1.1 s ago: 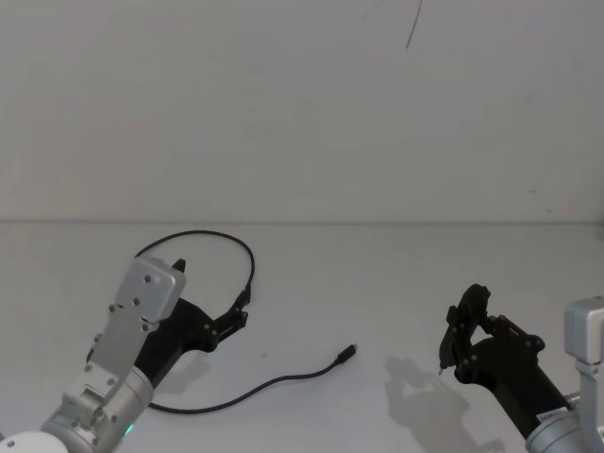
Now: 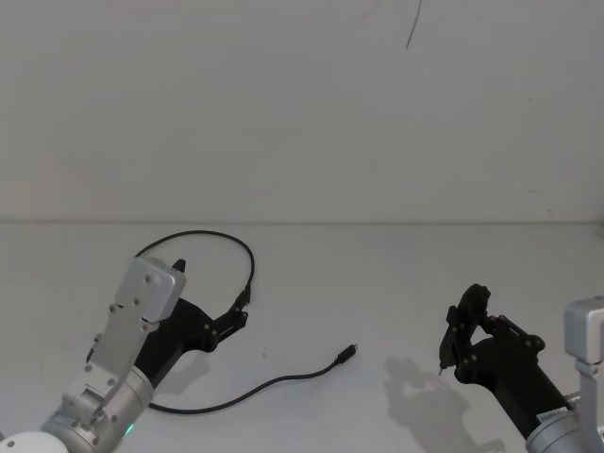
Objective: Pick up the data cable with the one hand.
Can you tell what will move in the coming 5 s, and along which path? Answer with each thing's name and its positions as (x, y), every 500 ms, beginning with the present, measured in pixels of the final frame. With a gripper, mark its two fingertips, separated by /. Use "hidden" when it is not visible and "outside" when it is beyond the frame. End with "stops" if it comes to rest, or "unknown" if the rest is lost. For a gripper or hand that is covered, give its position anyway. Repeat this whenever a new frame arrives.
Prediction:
black data cable: (217, 323) (217, 323) (217, 323) (217, 323) (217, 323) (217, 323) (217, 323) (216, 322) (210, 318) (206, 315) (212, 311)
black electric screwdriver: (462, 327) (462, 327) (462, 327) (462, 327) (462, 327) (462, 327) (462, 327) (462, 327) (462, 327) (463, 323) (464, 302)
left gripper: (182, 261)/(246, 293) (210, 282)/(269, 318) (237, 302)/(292, 342) (255, 323)/(301, 370) (257, 333)/(299, 377) (254, 338)/(295, 378) (256, 344)/(292, 381) (258, 351)/(289, 382) (265, 360)/(279, 374) (268, 362)/(274, 369) (275, 353)/(280, 360)
right gripper: (453, 310)/(473, 311) (453, 310)/(473, 311) (453, 310)/(473, 311) (453, 310)/(473, 311) (453, 310)/(473, 311) (453, 310)/(473, 311) (453, 310)/(473, 311) (453, 310)/(473, 311) (453, 310)/(473, 311) (453, 306)/(473, 308) (453, 287)/(474, 289)

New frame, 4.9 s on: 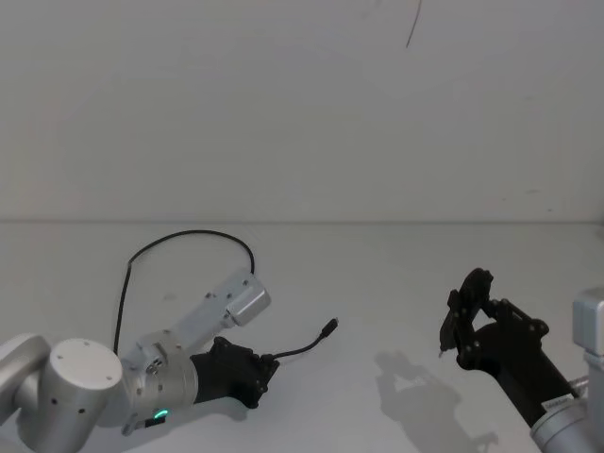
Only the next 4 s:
black data cable: (210, 312) (221, 306) (226, 302) stops
black electric screwdriver: (464, 310) (461, 274) (445, 247) (433, 231) (428, 228) (428, 228) stops
left gripper: (273, 357)/(278, 363) (284, 339)/(288, 346) (287, 331)/(291, 340) stops
right gripper: (454, 293)/(475, 295) (451, 259)/(471, 261) (438, 232)/(457, 235) (426, 215)/(444, 220) (422, 212)/(440, 216) (423, 212)/(441, 217) (421, 213)/(439, 218) stops

